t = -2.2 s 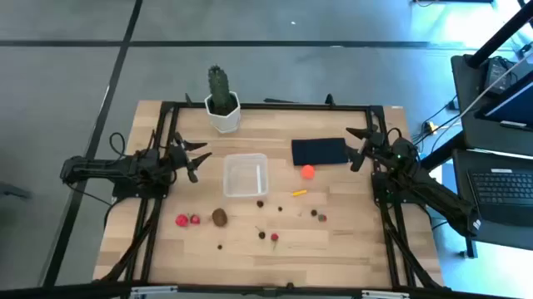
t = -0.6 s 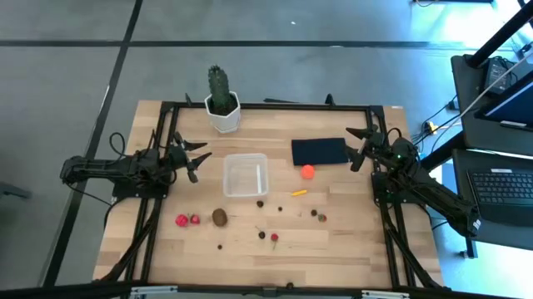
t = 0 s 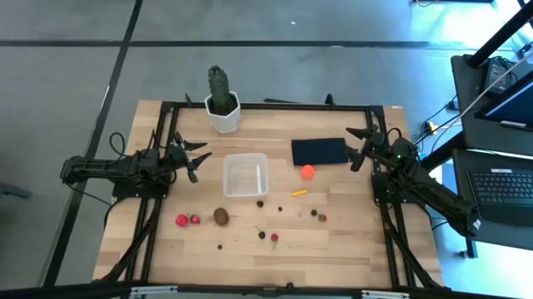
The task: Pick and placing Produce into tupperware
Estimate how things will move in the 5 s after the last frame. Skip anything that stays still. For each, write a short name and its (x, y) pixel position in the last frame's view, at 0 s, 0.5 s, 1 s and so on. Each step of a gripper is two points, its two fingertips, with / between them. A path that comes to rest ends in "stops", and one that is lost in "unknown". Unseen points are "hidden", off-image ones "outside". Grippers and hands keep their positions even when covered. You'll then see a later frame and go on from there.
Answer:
robot's left gripper: (208, 144)/(211, 152) (208, 144)/(211, 152) (208, 144)/(211, 152) (208, 144)/(211, 152) (208, 144)/(211, 152) (208, 153)/(208, 163) (209, 154)/(209, 164) (216, 156)/(215, 166) (217, 153)/(217, 171) (216, 154)/(216, 173) (217, 165)/(213, 185)

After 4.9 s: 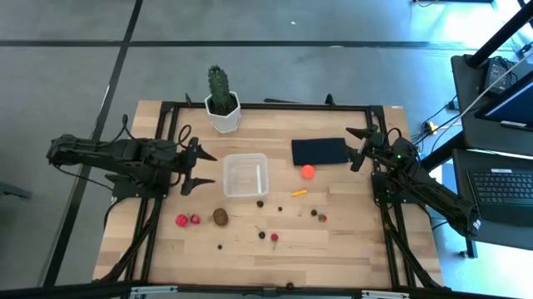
robot's left gripper: (217, 161)/(214, 181) (220, 176)/(215, 197) (223, 196)/(215, 215) (222, 203)/(210, 219) (221, 202)/(208, 216) (223, 205)/(209, 217) (227, 209)/(213, 221) (228, 210)/(214, 222) stops

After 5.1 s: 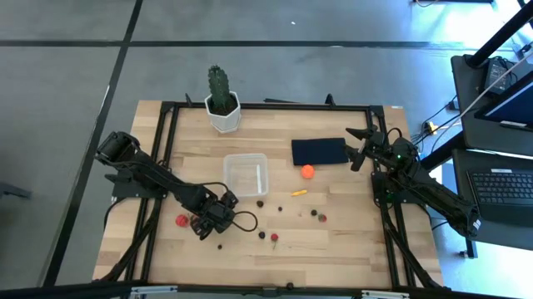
robot's left gripper: (230, 211)/(217, 223) (229, 212)/(218, 223) (230, 214)/(220, 224) (227, 215)/(219, 224) (227, 215)/(219, 225) (229, 205)/(224, 217) (245, 168)/(246, 182) (248, 167)/(249, 179) (247, 172)/(247, 183) stops

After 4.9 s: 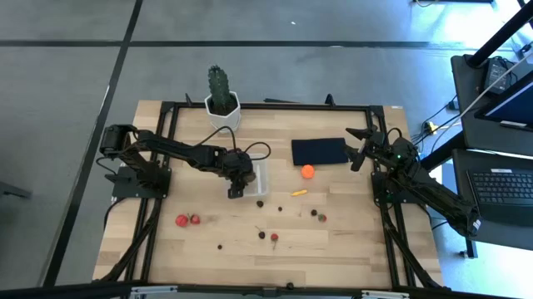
robot's left gripper: (247, 172)/(247, 184) (237, 167)/(237, 182) (218, 178)/(216, 194) (205, 200)/(202, 215) (202, 206)/(197, 221) (197, 210)/(193, 224) (197, 211)/(193, 222) (198, 211)/(196, 220) (202, 212)/(200, 219) (221, 206)/(218, 213) (236, 171)/(235, 179)

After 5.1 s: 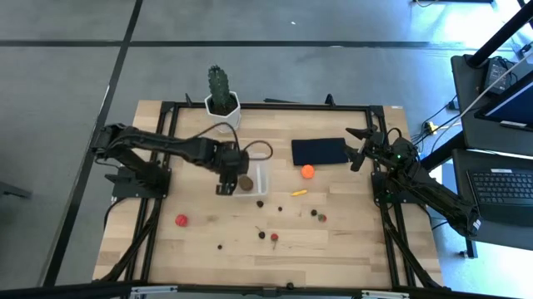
robot's left gripper: (236, 168)/(236, 175) (240, 167)/(239, 174) (241, 169)/(240, 178) (241, 166)/(240, 175) (237, 160)/(236, 173) (216, 172)/(216, 185) (181, 192)/(190, 202) (179, 208)/(189, 218) (182, 203)/(191, 215) (184, 201)/(193, 212) (180, 204)/(191, 214)

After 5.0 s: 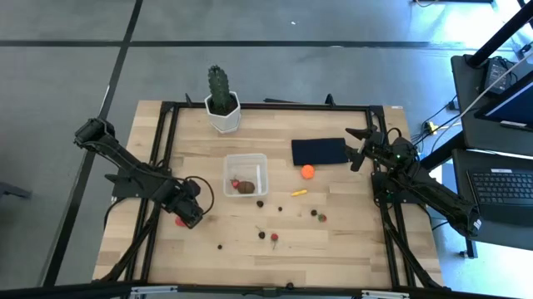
large red strawberry: (182, 220) (182, 220) hidden hidden hidden hidden hidden hidden hidden (244, 181) (247, 163)
robot's left gripper: (180, 204)/(191, 214) (177, 204)/(191, 218) (178, 211)/(192, 226) (177, 214)/(190, 229) (175, 213)/(187, 226) (176, 214)/(186, 225) (177, 216)/(184, 224) (180, 215)/(186, 223) (217, 211)/(219, 219) (246, 172)/(248, 181) (244, 160)/(248, 169)

